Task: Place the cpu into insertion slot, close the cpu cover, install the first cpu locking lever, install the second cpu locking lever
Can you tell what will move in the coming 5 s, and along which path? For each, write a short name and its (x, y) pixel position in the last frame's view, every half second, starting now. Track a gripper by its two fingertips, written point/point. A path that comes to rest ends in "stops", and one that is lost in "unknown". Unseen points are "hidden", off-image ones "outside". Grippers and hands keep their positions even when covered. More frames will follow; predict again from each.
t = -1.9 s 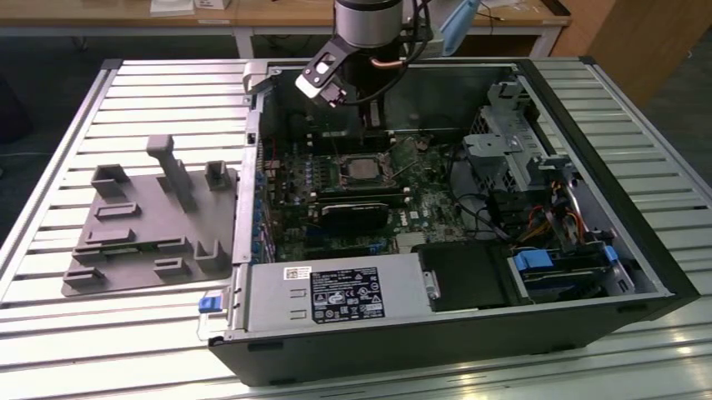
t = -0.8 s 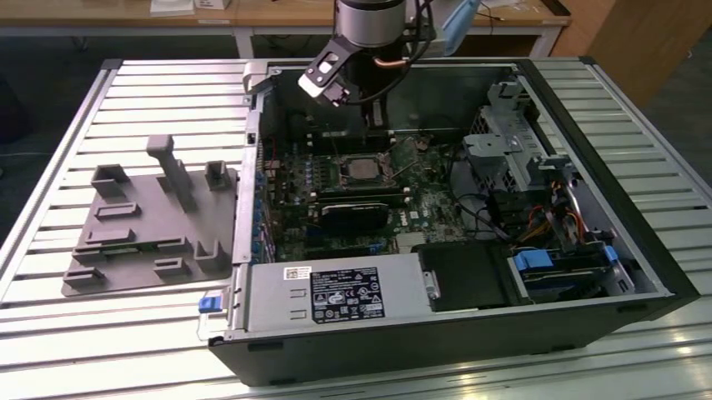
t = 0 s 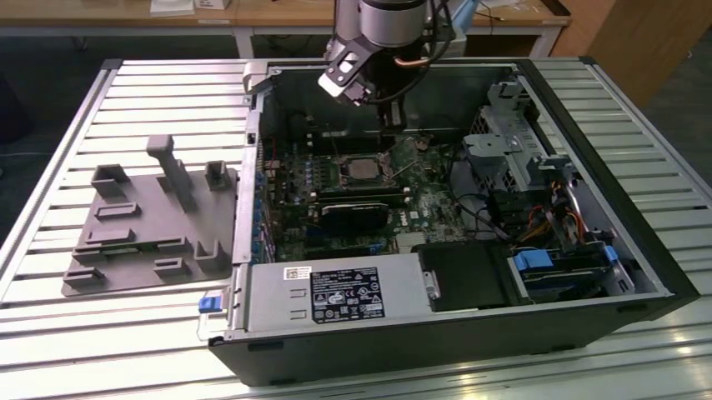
gripper: (386, 149)/(386, 148) (394, 148)/(394, 148) (403, 148)/(403, 147) (413, 147)/(413, 147) (422, 147)/(421, 147) (425, 149)/(425, 149) (425, 153)/(425, 152) (425, 154)/(425, 154) (425, 154)/(425, 154) (419, 155)/(419, 155) (412, 155)/(412, 155)

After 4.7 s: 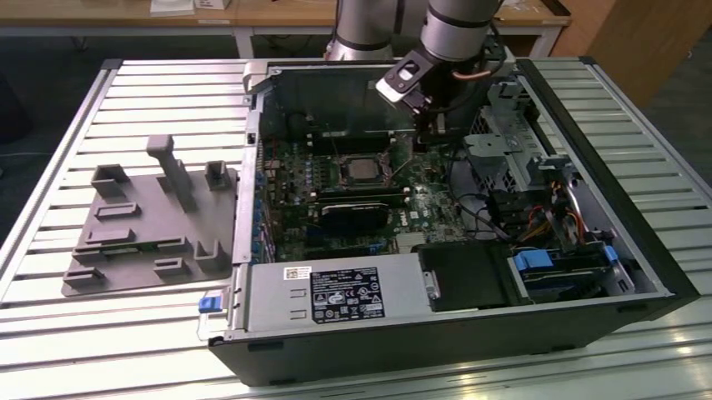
metal CPU locking lever: (402, 168) (400, 167) (397, 167) (393, 166) (388, 166) (383, 166) (378, 166) (376, 167) (374, 169) stops
gripper: (416, 155)/(416, 155) (412, 155)/(412, 155) (411, 155)/(411, 155) (407, 156)/(407, 155) (400, 156)/(400, 156) (395, 156)/(395, 156) (391, 157)/(391, 156) (388, 157)/(387, 157) (385, 157)/(385, 157) (383, 158)/(382, 158) (376, 160)/(376, 160)

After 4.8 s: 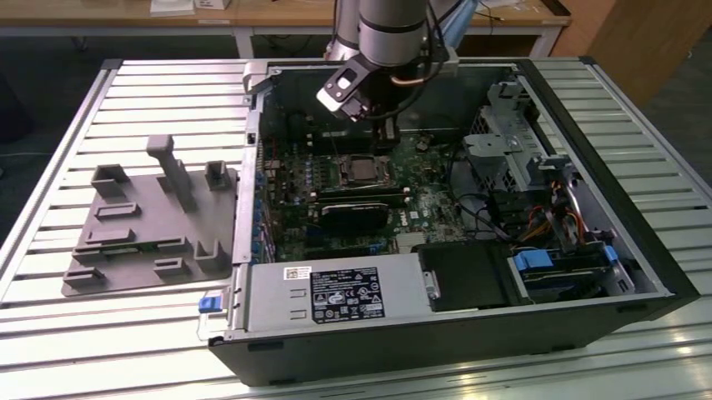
gripper: (379, 159)/(379, 159) (372, 162)/(372, 161) (367, 164)/(367, 164) (363, 166)/(363, 165) stops

